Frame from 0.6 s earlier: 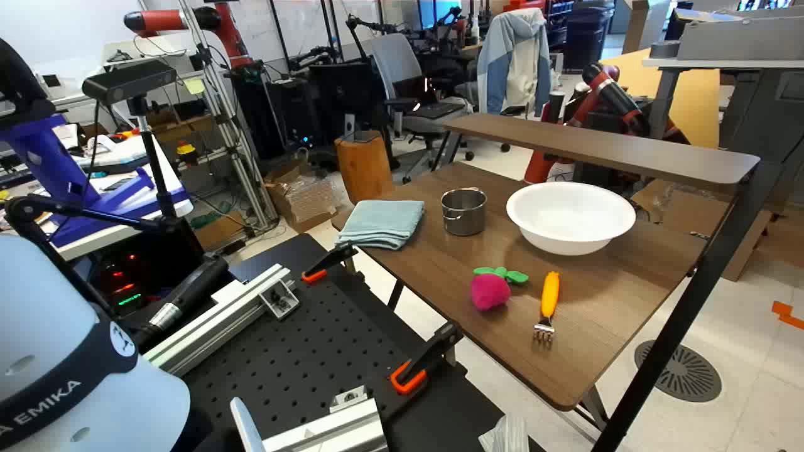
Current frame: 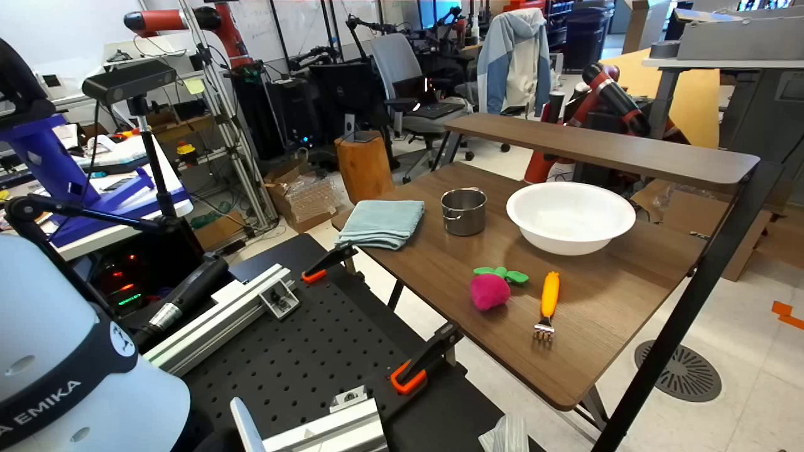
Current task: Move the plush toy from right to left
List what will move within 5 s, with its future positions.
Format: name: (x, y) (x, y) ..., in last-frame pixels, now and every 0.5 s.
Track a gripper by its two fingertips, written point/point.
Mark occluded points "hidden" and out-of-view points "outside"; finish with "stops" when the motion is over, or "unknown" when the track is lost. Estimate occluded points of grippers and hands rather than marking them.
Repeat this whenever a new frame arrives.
pink plush radish with green leaves: (494, 288) (494, 288) (494, 288) (494, 288) (494, 288) (494, 288) (494, 288) (494, 288) (495, 289) (488, 258) (468, 207)
gripper: outside outside outside (463, 138)/(399, 124) (490, 222)/(435, 198) (507, 265)/(460, 240) (516, 294)/(472, 268) (514, 308)/(482, 288) (506, 301)/(495, 294) (498, 279)/(489, 274) (484, 181)/(474, 179)

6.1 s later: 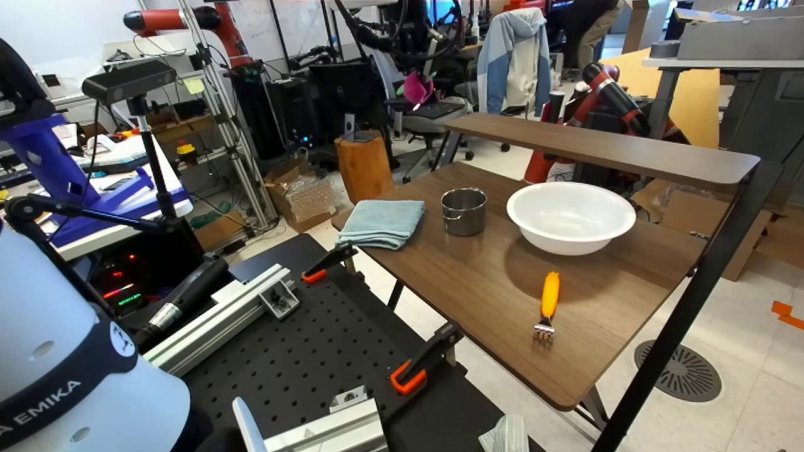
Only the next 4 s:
pink plush radish with green leaves: (416, 88) (425, 112) (435, 137) (441, 154) (447, 172) (449, 184) (454, 188) stops
gripper: (425, 96)/(419, 95) (437, 117)/(431, 116) (443, 142)/(438, 141) (448, 159)/(443, 158) (454, 180)/(450, 178) (454, 190)/(450, 189) (463, 188)/(447, 185) (471, 166)/(448, 162) (474, 143)/(451, 140)

